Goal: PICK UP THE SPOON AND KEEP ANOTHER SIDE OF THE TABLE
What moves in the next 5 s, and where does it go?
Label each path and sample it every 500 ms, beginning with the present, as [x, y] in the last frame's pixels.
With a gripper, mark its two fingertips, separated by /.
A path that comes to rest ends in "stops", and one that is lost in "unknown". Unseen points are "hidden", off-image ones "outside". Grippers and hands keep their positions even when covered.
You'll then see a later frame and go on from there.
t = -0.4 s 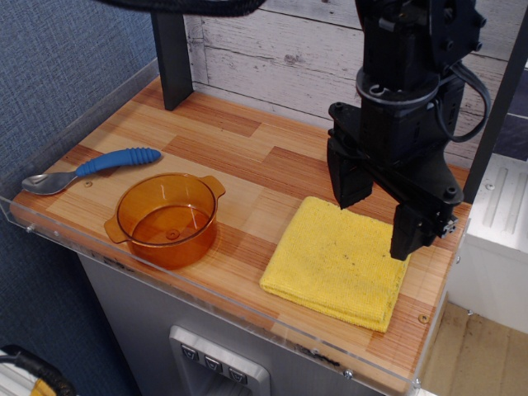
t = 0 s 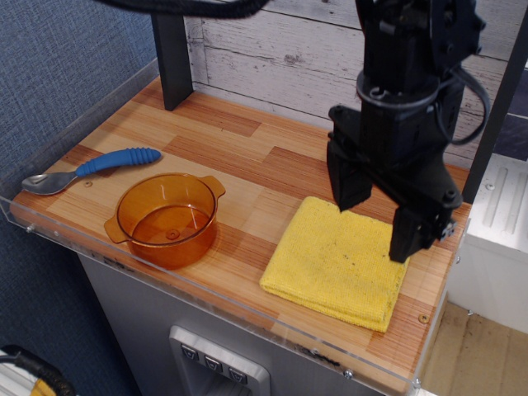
blue-handled metal spoon: [92, 167] [92, 167] [92, 167] [92, 167] [92, 167] [92, 167] [92, 166] [80, 166] [80, 140] [91, 116] [169, 150]
black robot gripper: [351, 207]/[402, 259] [260, 174]/[295, 216] [169, 142]/[187, 174] [119, 132]/[125, 159] [123, 146]/[127, 172] [122, 154]/[126, 181] [121, 160]/[124, 177] [110, 161]/[112, 173] [110, 133]/[118, 145] [115, 106]/[134, 117] [175, 130]/[205, 137]

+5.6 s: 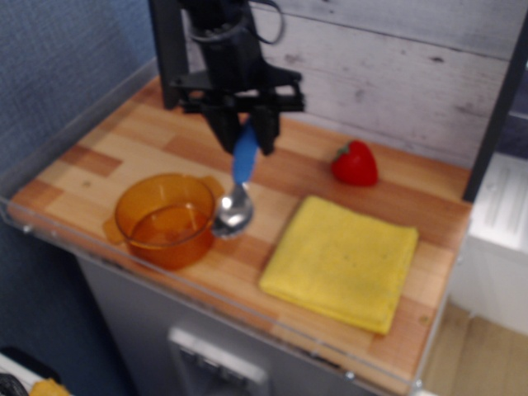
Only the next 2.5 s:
blue-handled metal spoon: [239, 179] [258, 194] [261, 207] [257, 215] stops
black robot gripper: [231, 152]/[266, 153] [250, 168]/[284, 171] [252, 181]/[285, 185] [249, 193]/[281, 196] [245, 197]/[283, 199] [225, 183]/[278, 187]

